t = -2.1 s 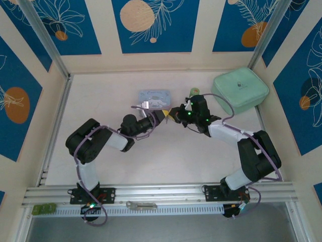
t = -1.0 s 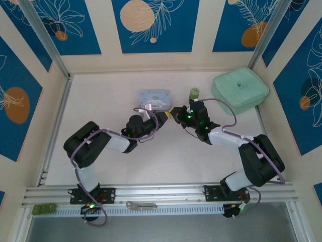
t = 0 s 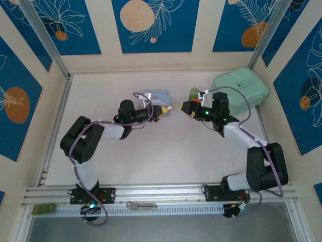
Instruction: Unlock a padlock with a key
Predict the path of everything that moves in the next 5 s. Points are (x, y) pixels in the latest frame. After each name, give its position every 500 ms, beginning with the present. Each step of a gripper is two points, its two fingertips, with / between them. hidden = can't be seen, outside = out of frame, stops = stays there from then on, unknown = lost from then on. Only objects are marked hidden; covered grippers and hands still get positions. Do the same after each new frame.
small silver keys on a ring: (170, 108) (170, 120) (170, 128) (169, 126) (169, 125) (169, 124) (167, 124) (166, 125) (165, 125) (164, 121) (165, 119)
left gripper: (168, 108)/(168, 110) (168, 118)/(168, 120) (167, 124)/(166, 126) (167, 124)/(166, 125) (167, 123)/(166, 124) (167, 121)/(166, 123) (167, 119)/(165, 122) (163, 113)/(159, 119) (157, 112)/(160, 119) (164, 111)/(165, 116) (166, 112)/(166, 115)
right gripper: (180, 106)/(190, 116) (175, 112)/(177, 115) (169, 118)/(171, 121) (168, 121)/(169, 123) (168, 121)/(169, 123) (168, 121)/(169, 123) (167, 122)/(168, 123) (167, 122)/(167, 124) (165, 123)/(166, 124) (165, 119)/(166, 120) (166, 117)/(166, 119)

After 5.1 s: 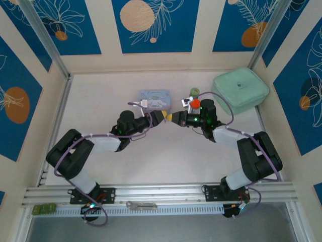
small silver keys on a ring: (166, 119) (167, 118) (168, 118) (168, 119) (169, 120) (169, 121) (171, 121) (173, 121) (174, 122) (175, 122) (175, 124)
left gripper: (166, 112)/(167, 115) (167, 113)/(167, 115) (167, 113)/(167, 115) (168, 113)/(168, 115) (168, 113)/(168, 115) (167, 112)/(168, 115) (160, 112)/(164, 115) (152, 112)/(160, 116) (151, 112)/(160, 116) (153, 111)/(161, 116) (155, 113)/(161, 118)
right gripper: (166, 117)/(167, 118) (169, 114)/(170, 116) (172, 111)/(174, 114) (171, 113)/(172, 116) (169, 115)/(170, 117) (168, 116)/(169, 119) (170, 117)/(171, 119) (172, 118)/(172, 120) (173, 118)/(173, 120) (173, 119)/(174, 120) (173, 121)/(174, 123)

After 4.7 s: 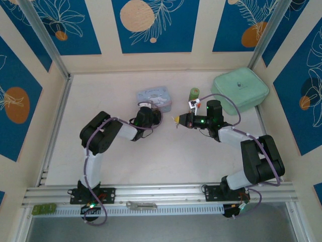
small silver keys on a ring: (176, 122) (174, 126) (169, 127) (166, 127) (165, 125) (164, 123) (164, 121) (163, 120) (160, 121) (158, 120) (157, 117)
small black padlock: hidden hidden (159, 116) (160, 116) (160, 116) (159, 115) (158, 114) (156, 113) (154, 112) stops
right gripper: (174, 119)/(175, 120) (173, 123)/(173, 124) (168, 124)/(168, 126) (164, 124)/(165, 126) (164, 122)/(164, 124) (163, 120)/(164, 122) (162, 118)/(163, 120) (161, 116)/(162, 118) (159, 116)/(160, 118) (157, 116)/(158, 118) (157, 113)/(157, 115)

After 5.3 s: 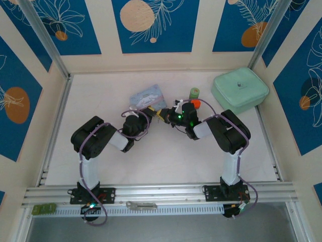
small silver keys on a ring: (157, 116) (159, 116) (159, 114) (159, 116) (158, 123) (155, 130) (153, 134) stops
small black padlock: (153, 110) (155, 109) (157, 106) (156, 109) (155, 117) (153, 124) (149, 129) (148, 130) (148, 130) hidden hidden
light blue tin box: (148, 101) (152, 99) (155, 95) (155, 98) (154, 107) (151, 110) (150, 113) (150, 113) (150, 113) (153, 111) (155, 110)
left gripper: (151, 106)/(156, 112) (154, 105)/(158, 110) (156, 103)/(159, 107) (156, 105)/(159, 110) (154, 112)/(157, 117) (151, 117)/(154, 122) (147, 120)/(151, 127) (145, 121)/(150, 130) (146, 123)/(150, 132) (150, 122)/(153, 131) (151, 122)/(155, 130)
right gripper: (156, 112)/(157, 114) (158, 112)/(159, 114) (160, 110)/(160, 113) (161, 109)/(161, 113) (164, 105)/(165, 111) (165, 104)/(168, 111) (165, 108)/(169, 113) (162, 111)/(167, 116) (165, 110)/(169, 115) (165, 111)/(170, 116) (165, 113)/(169, 118)

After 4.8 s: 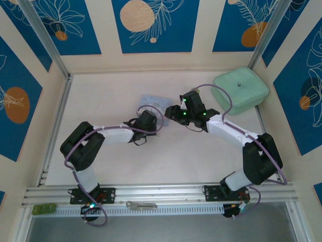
small silver keys on a ring: (154, 135) (154, 135) (154, 134) (154, 134) (155, 134) (156, 132) (155, 128) (153, 125) hidden (151, 128) hidden
left gripper: (152, 122)/(154, 131) (150, 122)/(155, 130) (127, 115)/(134, 123) (128, 115)/(135, 123) (128, 114)/(135, 122) (130, 111)/(136, 118) (134, 106)/(140, 113) (138, 102)/(143, 108) (133, 102)/(139, 108) (131, 108)/(137, 114) (129, 110)/(135, 117)
right gripper: (166, 111)/(170, 116) (164, 116)/(168, 122) (144, 122)/(150, 128) (145, 127)/(151, 131) (147, 127)/(151, 131) (147, 125)/(151, 129) (146, 121)/(150, 125) (144, 118)/(149, 122) (144, 121)/(148, 124) stops

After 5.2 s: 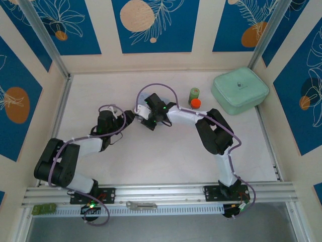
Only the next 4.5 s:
small silver keys on a ring: hidden (152, 136) (152, 145) (152, 154) stops
small black padlock: hidden (150, 130) (152, 137) (154, 145) stops
left gripper: (128, 111)/(134, 117) (125, 108)/(131, 114) (124, 107)/(131, 113) (124, 106)/(130, 113) (123, 106)/(130, 113) (109, 106)/(122, 110) (90, 108)/(112, 109) (85, 114)/(111, 113) (86, 118)/(111, 117) (89, 115)/(114, 114)
right gripper: (142, 122)/(146, 126) (146, 129)/(150, 132) (149, 137)/(152, 141) (151, 145)/(155, 148) (152, 142)/(157, 145) (170, 115)/(177, 121) (198, 105)/(219, 107) (203, 108)/(228, 110) (204, 113)/(229, 115) (205, 111)/(230, 113)

